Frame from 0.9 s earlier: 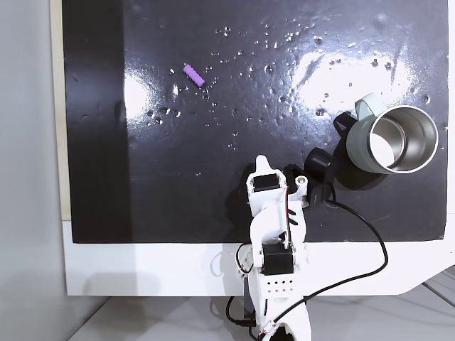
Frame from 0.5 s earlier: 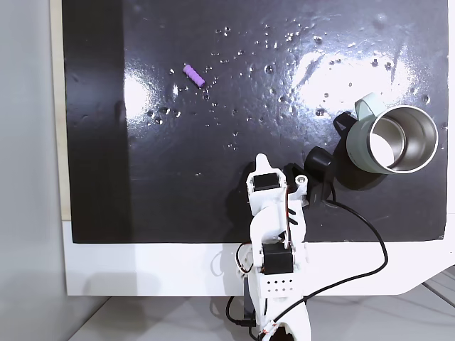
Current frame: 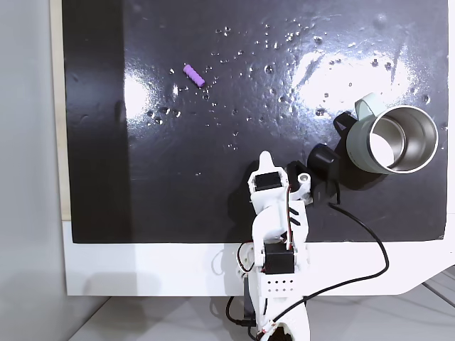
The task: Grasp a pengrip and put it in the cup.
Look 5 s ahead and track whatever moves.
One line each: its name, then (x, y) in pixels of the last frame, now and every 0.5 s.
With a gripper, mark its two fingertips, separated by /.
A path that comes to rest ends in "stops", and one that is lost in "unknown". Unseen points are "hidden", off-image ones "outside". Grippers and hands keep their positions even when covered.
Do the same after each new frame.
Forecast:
gripper: (271, 154)/(271, 154) (266, 138)/(266, 138) (228, 117)/(225, 117) (212, 100)/(201, 103) (197, 81)/(180, 93) (195, 75)/(179, 89) (197, 74)/(182, 88) (202, 73)/(199, 76) (205, 76)/(204, 77) (232, 98)/(231, 98) (327, 134)/(326, 134)

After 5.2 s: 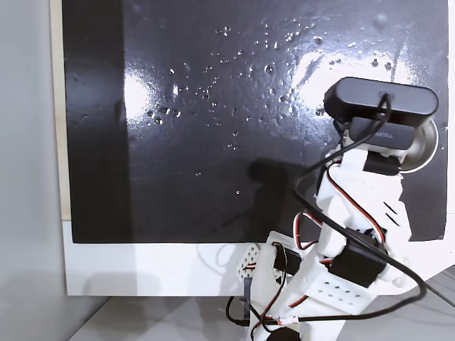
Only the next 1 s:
gripper: (359, 144)/(358, 143) (414, 147)/(413, 147) (414, 147)/(409, 144)

